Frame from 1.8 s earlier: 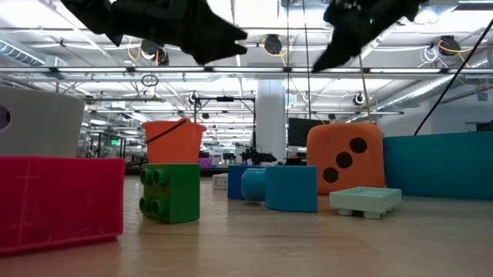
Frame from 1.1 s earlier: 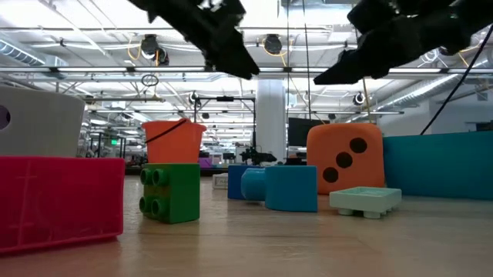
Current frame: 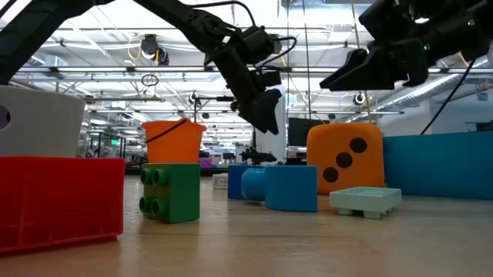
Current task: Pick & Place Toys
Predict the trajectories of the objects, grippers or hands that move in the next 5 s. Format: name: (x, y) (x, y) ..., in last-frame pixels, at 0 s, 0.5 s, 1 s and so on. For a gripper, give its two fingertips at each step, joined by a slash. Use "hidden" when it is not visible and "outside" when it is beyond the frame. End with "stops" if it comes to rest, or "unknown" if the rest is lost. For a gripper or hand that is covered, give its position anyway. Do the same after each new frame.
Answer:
robot's left gripper: (267, 131)/(278, 132) (257, 140)/(271, 139) (261, 156)/(277, 155) (256, 162)/(272, 164) (249, 165)/(264, 168) (249, 170)/(264, 174) (248, 171)/(263, 175) (249, 171)/(263, 175) (248, 170)/(261, 175) (250, 169)/(258, 173) (250, 162)/(257, 165)

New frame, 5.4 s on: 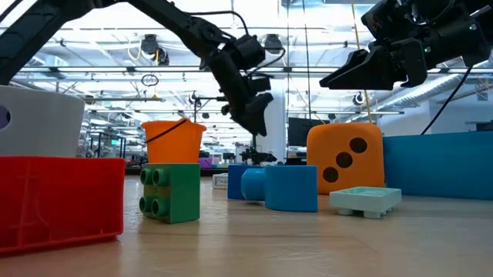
robot's left gripper: (257, 134)/(265, 135) (247, 141)/(256, 143) (252, 156)/(259, 159) (244, 165)/(250, 170) (225, 167)/(228, 172) (221, 159)/(221, 162) (232, 116)/(234, 118) (228, 127)/(244, 127) (227, 150)/(246, 151) (227, 167)/(247, 168) (223, 175)/(242, 178)

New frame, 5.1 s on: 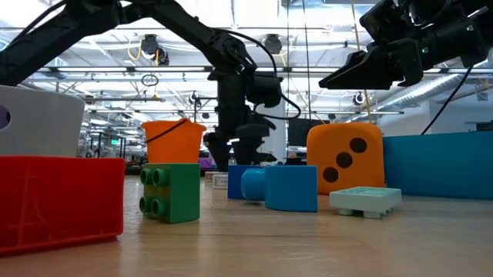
small white card box: (226, 176) (226, 176) (226, 176) (227, 176) (211, 134) (222, 67) (251, 66) (263, 72) (266, 72) (265, 68) (268, 63)
robot's left gripper: (223, 175)/(241, 178) (224, 175)/(242, 178) (223, 180)/(241, 184) (226, 180)/(238, 183) (205, 141)/(212, 142) (223, 74)/(230, 67) (253, 60)/(258, 66) (267, 71)/(271, 80) (270, 69)/(272, 78) (270, 68)/(274, 78) (250, 40)/(253, 50)
robot's right gripper: (327, 85)/(321, 84) (327, 85)/(321, 84) (327, 85)/(321, 85) (327, 85)/(321, 84) (325, 82)/(319, 78) (313, 53)/(314, 63) (307, 38)/(306, 63) (286, 60)/(287, 84) (276, 59)/(277, 80) (277, 69)/(277, 75) (281, 57)/(282, 62)

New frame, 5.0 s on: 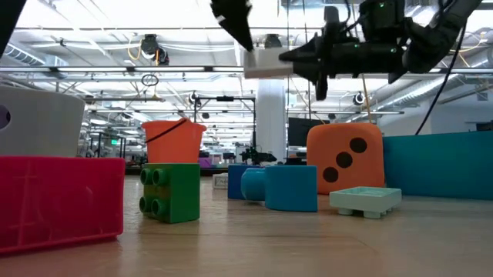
small white card box: (268, 63) (300, 66) (337, 47) (359, 6) hidden (407, 36) (428, 61) (423, 100) (412, 125) (428, 152) (428, 156)
large orange die: (345, 158) (345, 158) (345, 158) (345, 158) (345, 158) (345, 158) (345, 158) (344, 158) (341, 158) (334, 158) (334, 158)
robot's left gripper: (250, 40)/(253, 50) (211, 30)/(222, 33) (213, 77)/(222, 83) (219, 103)/(228, 105) (225, 101)/(235, 102) (225, 101)/(235, 102) (231, 101)/(241, 98) (235, 100)/(244, 95) stops
robot's right gripper: (281, 57)/(282, 62) (311, 59)/(312, 58) (352, 47)/(352, 41) outside outside (425, 31)/(420, 36) (437, 45)/(431, 52) (428, 81)/(423, 89) (413, 111)/(412, 118) (425, 130)/(426, 137) (418, 127)/(420, 138)

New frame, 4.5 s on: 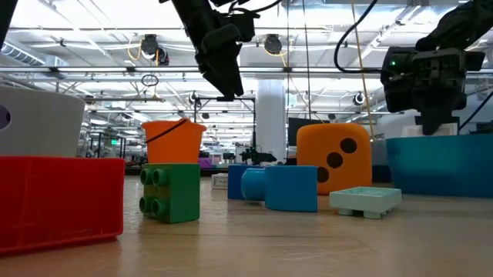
robot's left gripper: (235, 100)/(243, 96) (237, 99)/(246, 94) (238, 98)/(245, 95) (238, 102)/(240, 99) (265, 108)/(269, 95) (302, 55)/(314, 31) (303, 38)/(318, 11) (300, 43)/(318, 12) (303, 39)/(320, 9) stops
robot's right gripper: (425, 130)/(426, 137) (418, 127)/(420, 138) (397, 104)/(399, 121) (323, 8)/(317, 23) (332, 2)/(321, 18) outside/(335, 3) outside/(332, 4) stops

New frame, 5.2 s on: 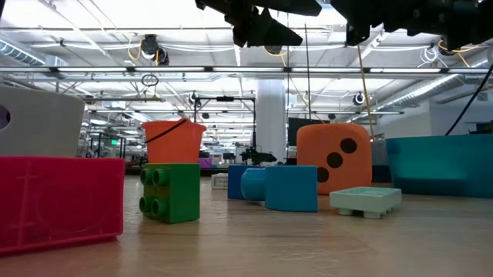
robot's left gripper: (302, 39)/(320, 10) (302, 39)/(320, 10) (303, 39)/(320, 9) (309, 23)/outside (309, 21)/outside (302, 40)/(319, 19) (296, 52)/(314, 36) (297, 51)/(312, 41) (290, 62)/(305, 57) (285, 76)/(297, 71) (286, 78)/(298, 69)
robot's right gripper: outside (333, 7)/(324, 16) outside/(322, 3) (409, 38)/(383, 54) outside outside outside outside outside outside outside

